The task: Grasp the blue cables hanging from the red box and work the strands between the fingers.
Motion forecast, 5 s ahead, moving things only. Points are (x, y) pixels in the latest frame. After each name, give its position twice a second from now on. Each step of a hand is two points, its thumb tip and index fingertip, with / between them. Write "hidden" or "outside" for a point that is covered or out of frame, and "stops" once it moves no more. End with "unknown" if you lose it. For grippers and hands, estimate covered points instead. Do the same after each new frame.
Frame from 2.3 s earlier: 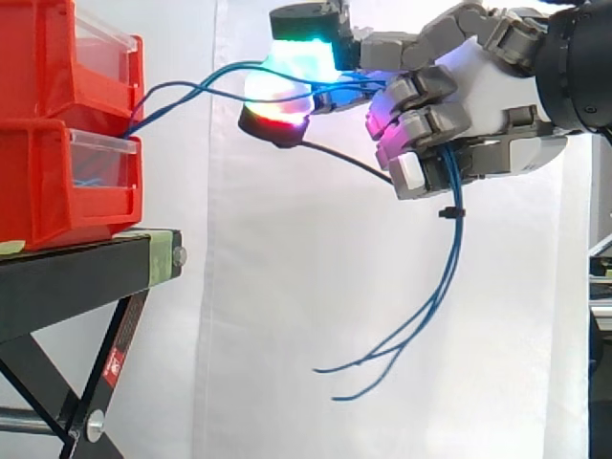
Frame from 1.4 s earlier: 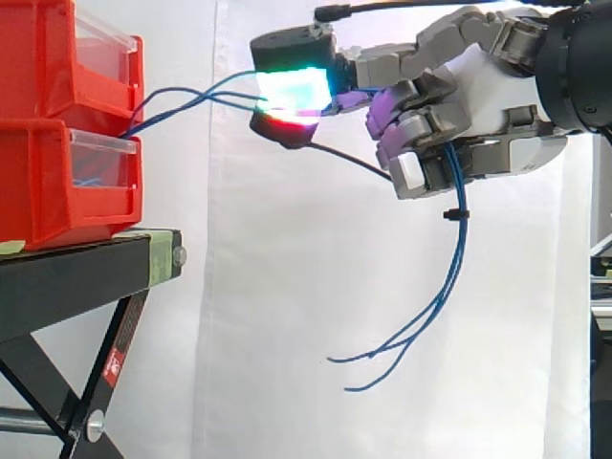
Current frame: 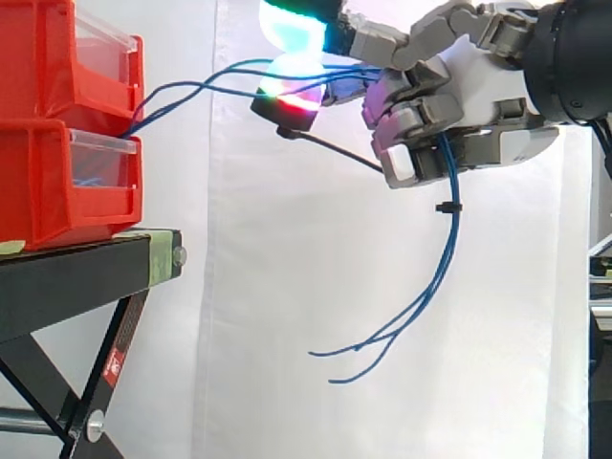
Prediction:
blue cable bundle: (445, 146) (430, 156) (414, 178) (405, 168) (401, 162) (398, 160) (397, 154) (398, 150) (392, 145) (384, 143) (385, 146)
five-fingered robot hand: (284, 30)/(290, 73) (266, 41)/(275, 82) (256, 64)/(266, 107) (252, 50)/(261, 100) (251, 44)/(259, 96) (238, 41)/(246, 93) (216, 43)/(226, 84) (218, 49)/(220, 86) (204, 28)/(206, 76) (180, 30)/(195, 66) (185, 23)/(199, 64)

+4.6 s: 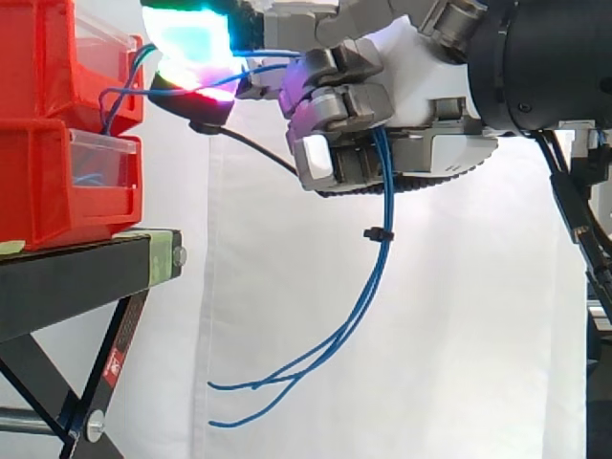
blue cable bundle: (382, 143) (385, 146) (387, 149) (387, 149) (386, 147) (380, 142) (374, 141) (370, 141) (374, 144) stops
five-fingered robot hand: (176, 36)/(194, 65) (187, 19)/(201, 64) (183, 45)/(199, 78) (206, 61)/(188, 84) (208, 58)/(191, 78) (193, 16)/(191, 50) (196, 7)/(203, 32) (199, 0)/(214, 18) (206, 0)/(220, 23) (202, 0)/(212, 34) (190, 0)/(200, 43)

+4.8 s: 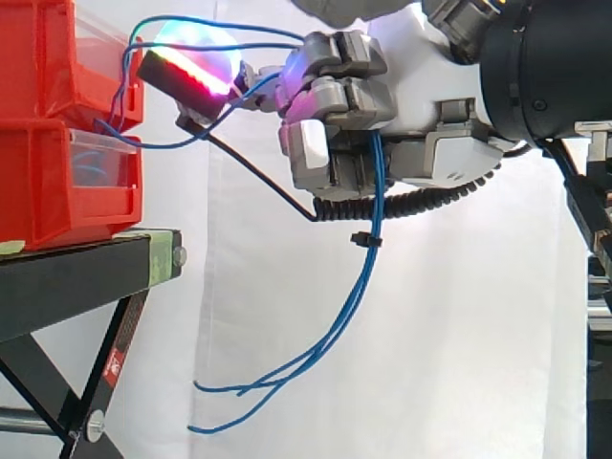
blue cable bundle: (377, 145) (377, 145) (378, 145) (378, 145) (378, 145) (382, 152) (388, 159) (393, 163) (385, 151) (363, 121) (353, 110)
five-fingered robot hand: (191, 0)/(198, 45) (189, 0)/(202, 41) (187, 0)/(207, 37) (191, 0)/(208, 33) (197, 0)/(210, 31) (213, 0)/(219, 41) (221, 5)/(227, 57) (207, 19)/(229, 72) (200, 14)/(224, 62) (189, 0)/(207, 26) (178, 0)/(195, 11)

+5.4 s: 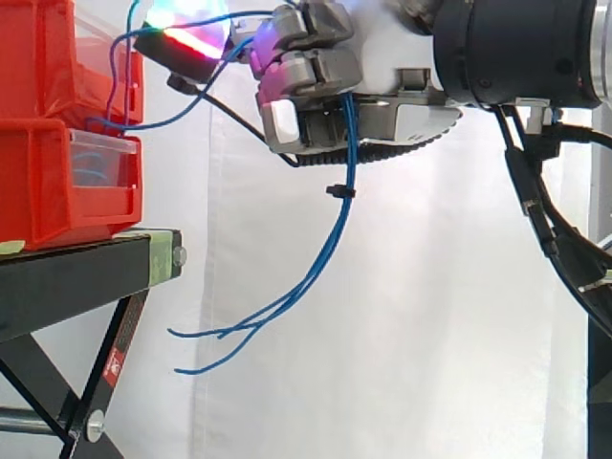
blue cable bundle: (349, 108) (365, 131) (380, 153) (394, 171) (402, 181) stops
five-fingered robot hand: (169, 0)/(187, 11) (169, 17)/(199, 53) (175, 49)/(212, 92) (186, 86)/(225, 125) (192, 103)/(233, 140) stops

